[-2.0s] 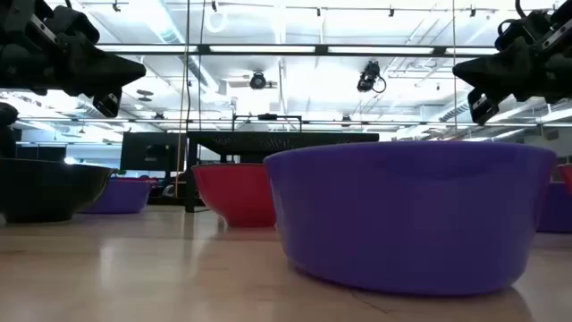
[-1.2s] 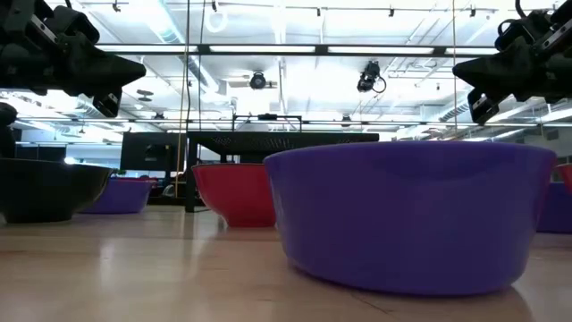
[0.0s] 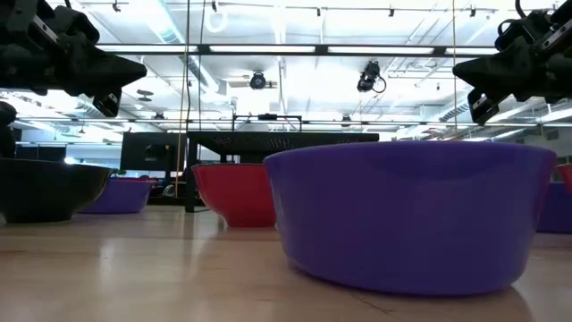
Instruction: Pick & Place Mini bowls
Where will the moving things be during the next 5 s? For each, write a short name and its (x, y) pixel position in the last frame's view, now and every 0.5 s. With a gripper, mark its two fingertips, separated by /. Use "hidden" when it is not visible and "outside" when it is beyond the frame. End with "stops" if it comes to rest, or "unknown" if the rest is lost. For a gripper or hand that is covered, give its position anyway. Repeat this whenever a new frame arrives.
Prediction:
black bowl: (38, 191) (38, 191) (38, 191) (38, 191) (38, 191) (38, 191) (38, 191) (38, 191) (38, 191) (42, 183) (102, 115)
robot's left gripper: (147, 74)/(145, 72) (144, 29)/(143, 28) (163, 40)/(163, 40) (73, 50)/(66, 45) outside outside (17, 172)/outside (16, 180)/outside (16, 180)/outside (12, 179)/(7, 180) (84, 57)/(82, 56)

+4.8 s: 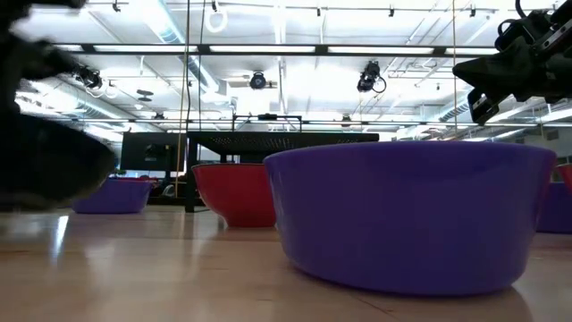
black bowl: (41, 163) (194, 44) (254, 38) (255, 97) (248, 114) (245, 119) (248, 123) (249, 128) stops
robot's left gripper: (11, 123)/(9, 122) outside (259, 19)/(259, 19) (256, 96)/(256, 96) (249, 109)/(249, 109) (251, 108)/(251, 108) (253, 115)/(253, 115) (254, 118)/(254, 118) (254, 123)/(254, 123) stops

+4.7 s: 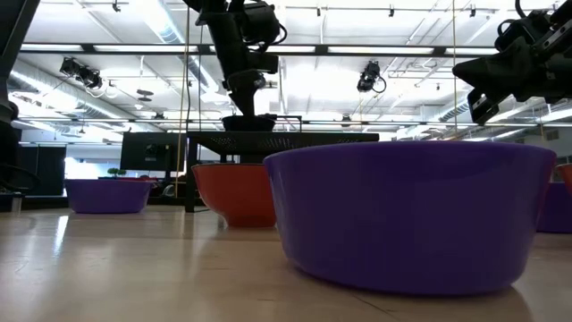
robot's left gripper: (253, 124)/(253, 124) (253, 123)/(254, 124) (253, 123)/(254, 124) (252, 123)/(253, 124) (256, 96)/(257, 96) (246, 15)/(247, 6) outside (190, 11)/outside (166, 58)/(157, 47) (155, 57)/(144, 46) (154, 57)/(144, 45)
robot's right gripper: (456, 70)/(454, 72) (456, 70)/(454, 72) (456, 70)/(454, 72) (456, 70)/(454, 72) (456, 70)/(454, 72) (456, 70)/(454, 72) (456, 70)/(454, 72) (456, 70)/(454, 72) (448, 47)/(447, 49) outside outside

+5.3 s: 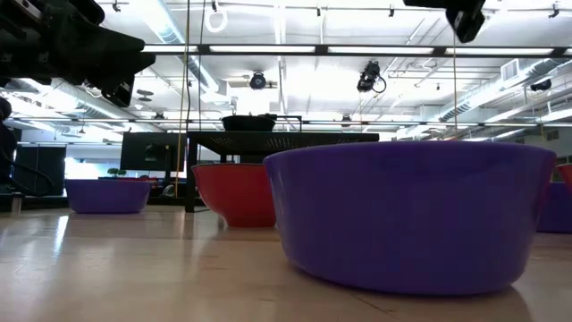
robot's right gripper: (409, 1)/(408, 2) (550, 38)/(547, 41) outside outside outside outside/(568, 183) outside/(567, 188) outside (568, 196)/(567, 196) (516, 96)/(515, 96) outside

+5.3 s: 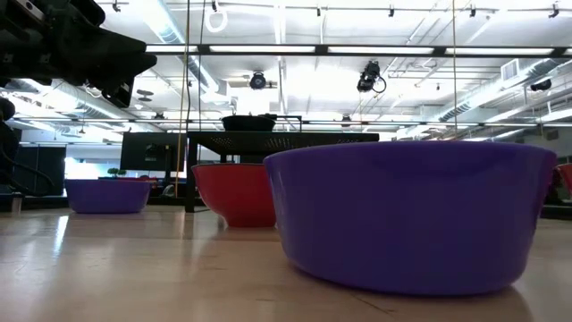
purple bowl: hidden (324, 7) (322, 68) (322, 108) (322, 120) (324, 126) (324, 132) stops
robot's right gripper: outside outside (319, 68)/(319, 68) (315, 100)/(315, 100) (323, 117)/(323, 117) (323, 118)/(323, 118) (323, 125)/(323, 125) (320, 124)/(320, 124) (320, 125)/(321, 123) (313, 73)/(314, 75) outside

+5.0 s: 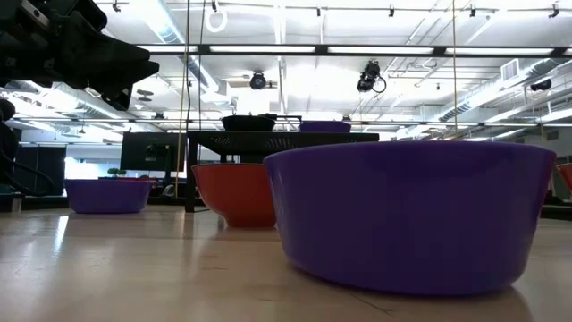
robot's left gripper: (158, 66)/(150, 56) (158, 66)/(149, 55) (142, 39)/(126, 27) (11, 46)/outside outside outside outside outside outside outside outside
robot's right gripper: outside outside (329, 21)/(330, 23) (328, 21)/(329, 24) (320, 33)/(321, 35) (317, 30)/(317, 32) stops

